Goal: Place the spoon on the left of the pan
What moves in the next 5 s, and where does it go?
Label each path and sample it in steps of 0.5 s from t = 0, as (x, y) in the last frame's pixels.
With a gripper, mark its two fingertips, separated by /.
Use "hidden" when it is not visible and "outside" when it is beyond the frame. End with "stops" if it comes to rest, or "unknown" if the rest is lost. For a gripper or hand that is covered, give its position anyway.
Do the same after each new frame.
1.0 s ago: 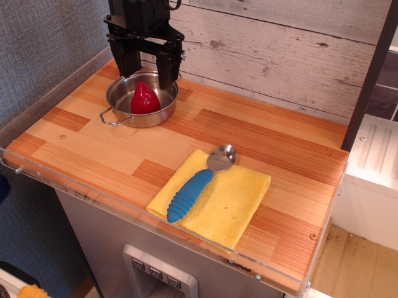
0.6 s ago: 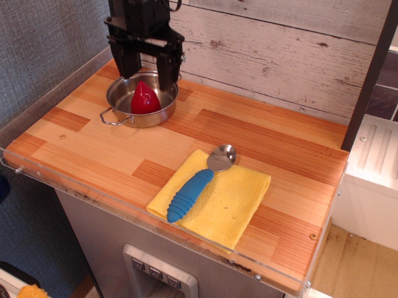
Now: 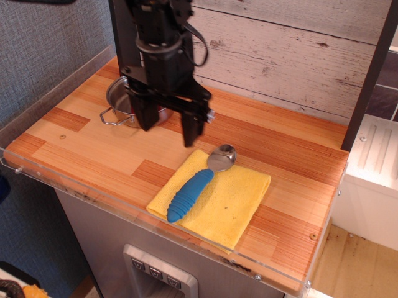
spoon with blue handle: (200, 184) (200, 184) (200, 185) (199, 187) (199, 187) (199, 187) (200, 187) (203, 188) (206, 173) (132, 138) (79, 120)
black robot gripper: (147, 129)/(189, 145) (184, 172)/(227, 194) (191, 189)/(231, 214) (183, 187)/(223, 213) (179, 184)/(220, 210) (172, 192)/(212, 217) (173, 197)/(207, 218) (178, 200)/(201, 216) (178, 188)/(201, 201) (106, 152)/(125, 163) (52, 132)/(70, 142)

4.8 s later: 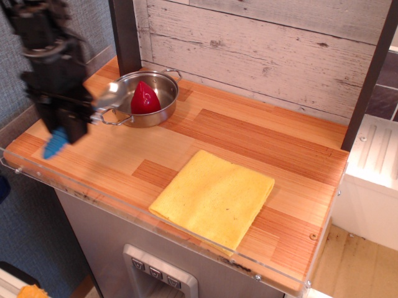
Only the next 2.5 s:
spoon with blue handle: (83, 121) (72, 118) (71, 119) (76, 121) stops
black robot gripper: (55, 133)/(73, 143) (47, 130)/(65, 140) (48, 129)/(66, 138) (60, 124)/(82, 134) (69, 114)/(100, 127) (76, 106)/(115, 120)

